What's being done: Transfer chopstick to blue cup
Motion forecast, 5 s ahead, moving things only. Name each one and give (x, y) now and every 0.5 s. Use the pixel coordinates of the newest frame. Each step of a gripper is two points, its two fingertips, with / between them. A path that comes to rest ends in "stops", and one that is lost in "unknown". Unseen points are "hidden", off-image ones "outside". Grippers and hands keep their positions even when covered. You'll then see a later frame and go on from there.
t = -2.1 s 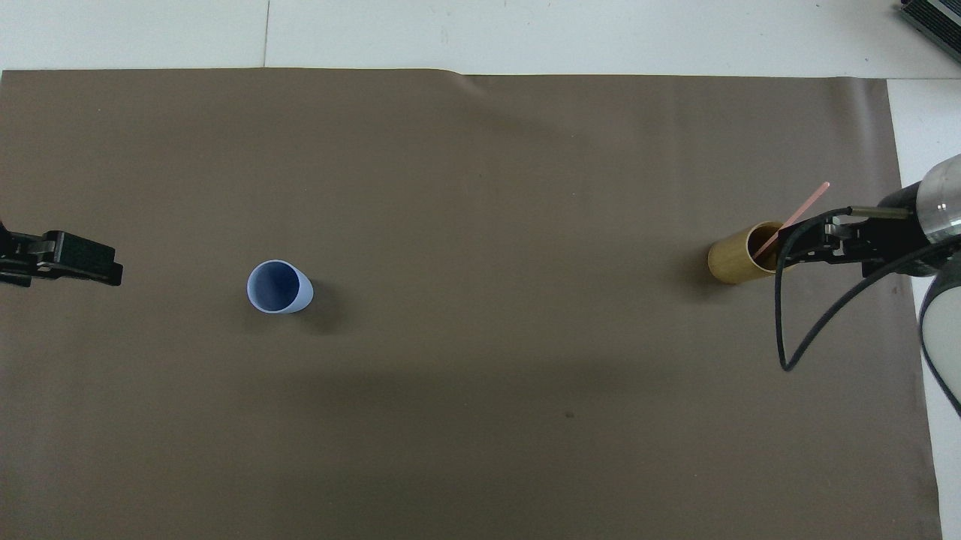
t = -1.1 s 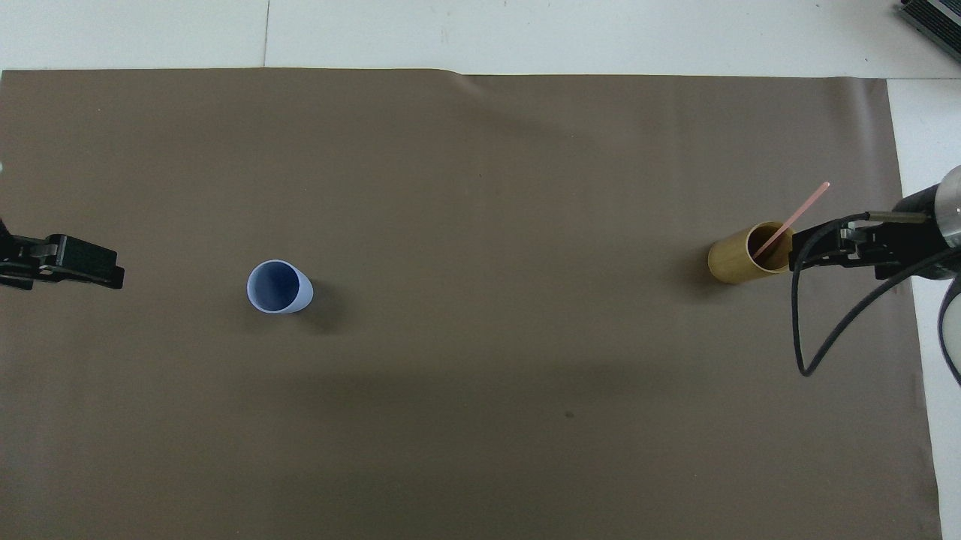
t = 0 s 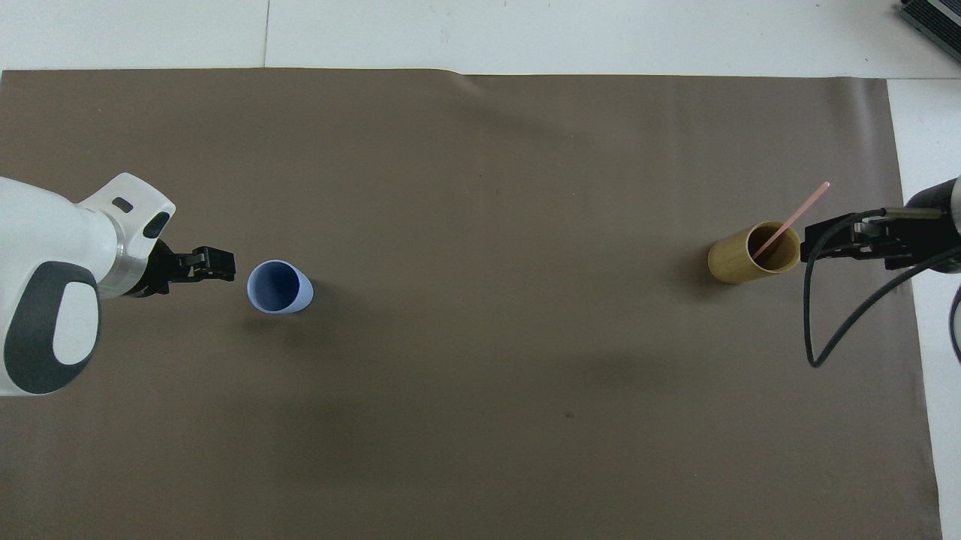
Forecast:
blue cup: (279, 287) (279, 287) (279, 285) (284, 272) (335, 254) (450, 279) (496, 294) (508, 308) (515, 323) stops
pink chopstick: (787, 225) (787, 225) (786, 225) (784, 226) (787, 227) (793, 226) (800, 227) (808, 226) (815, 224) (807, 224) (710, 252)
robot's left gripper: (224, 271)/(163, 283) (276, 277)/(221, 292) (268, 286)/(237, 295) (250, 276)/(248, 277) (311, 256)/(308, 256) (434, 285)/(432, 286) (471, 296)/(468, 296) (492, 315)/(489, 315) (495, 322)/(489, 323) (508, 313)/(466, 320) (436, 253)/(376, 271)
robot's right gripper: (889, 259)/(807, 253) (899, 218)/(824, 207) (873, 210)/(810, 200) (851, 195)/(807, 188) (834, 192)/(809, 188) (824, 188)/(818, 188) (839, 183)/(832, 182) (862, 173)/(855, 172) (877, 161)/(869, 161) (863, 165)/(855, 165) (749, 196)/(741, 195)

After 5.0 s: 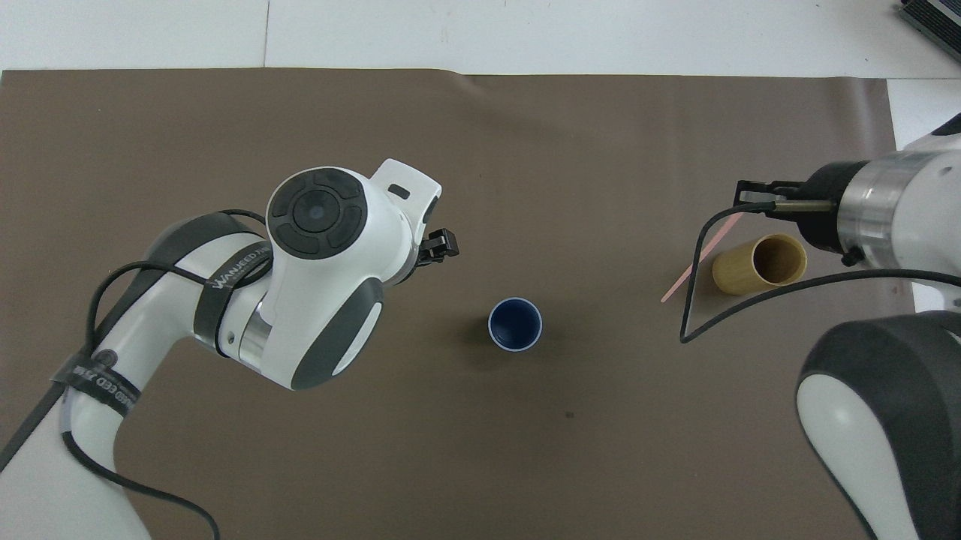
pink chopstick: (706, 253) (600, 291) (534, 290) (505, 306) (518, 305) (516, 301) (506, 299) stops
robot's left gripper: (432, 251)/(372, 270) (300, 230)/(234, 246) (172, 253)/(98, 260) (107, 267)/(24, 269) (73, 273)/outside stops
robot's right gripper: (745, 197)/(737, 196) (627, 232)/(620, 233) (543, 236)/(536, 238) (511, 261)/(504, 262) (521, 257)/(514, 259) (528, 260)/(504, 270) (554, 245)/(503, 266) (693, 265)/(619, 282) (793, 277)/(711, 271) (837, 249)/(754, 237) (843, 251)/(759, 239)

